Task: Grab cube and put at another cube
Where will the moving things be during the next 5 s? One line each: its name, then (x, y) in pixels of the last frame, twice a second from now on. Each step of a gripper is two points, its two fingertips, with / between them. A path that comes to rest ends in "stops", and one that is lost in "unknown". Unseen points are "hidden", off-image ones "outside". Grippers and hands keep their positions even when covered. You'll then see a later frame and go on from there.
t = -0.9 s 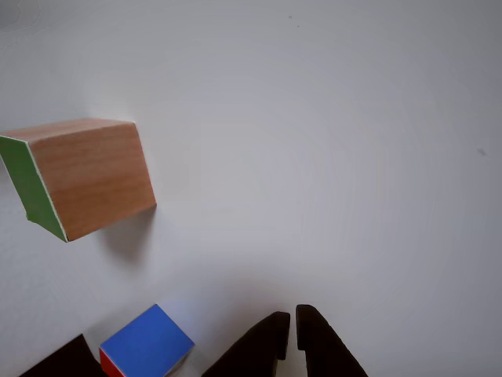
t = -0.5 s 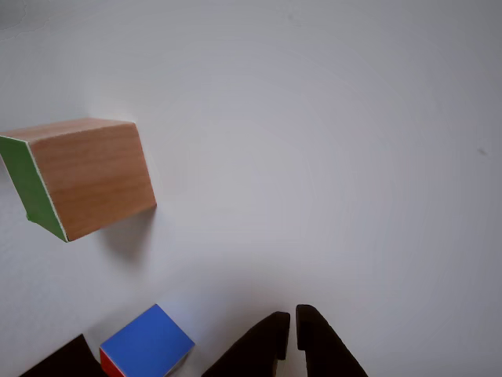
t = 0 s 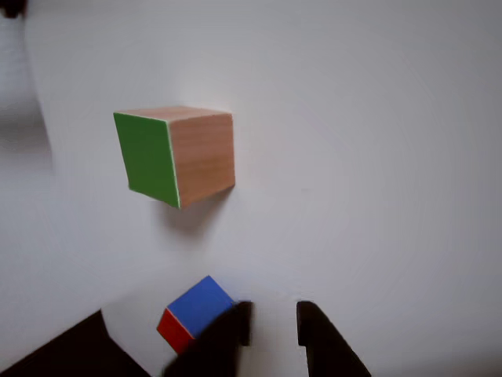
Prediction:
wooden cube with green face: (178, 154) (210, 188) (199, 240) (188, 292) (180, 299) (196, 318) (209, 331) (209, 331) (209, 330) (180, 322) (190, 255)
black robot gripper: (248, 302)/(302, 302) (100, 308)/(303, 300) (79, 313)/(303, 300) (58, 319)/(303, 301) (50, 322)/(303, 301) (78, 315)/(303, 301) (100, 309)/(303, 301) (100, 309)/(303, 301) (100, 309)/(303, 301) (47, 329)/(303, 300) (40, 329)/(303, 300)

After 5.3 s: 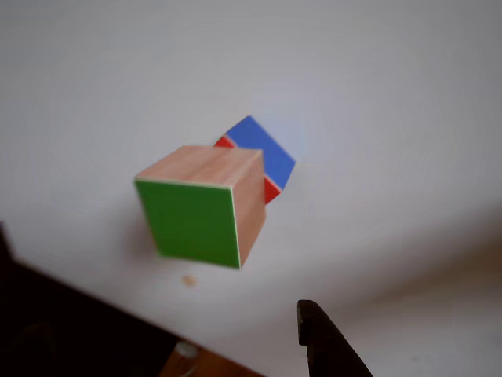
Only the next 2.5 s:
wooden cube with green face: (204, 202) (189, 299) (165, 372) (102, 357) (49, 367) (52, 371)
black robot gripper: (45, 324)/(303, 301) (65, 319)/(302, 302) (107, 312)/(302, 303) (228, 303)/(301, 304) (282, 312)/(301, 305) (267, 308)/(301, 305)

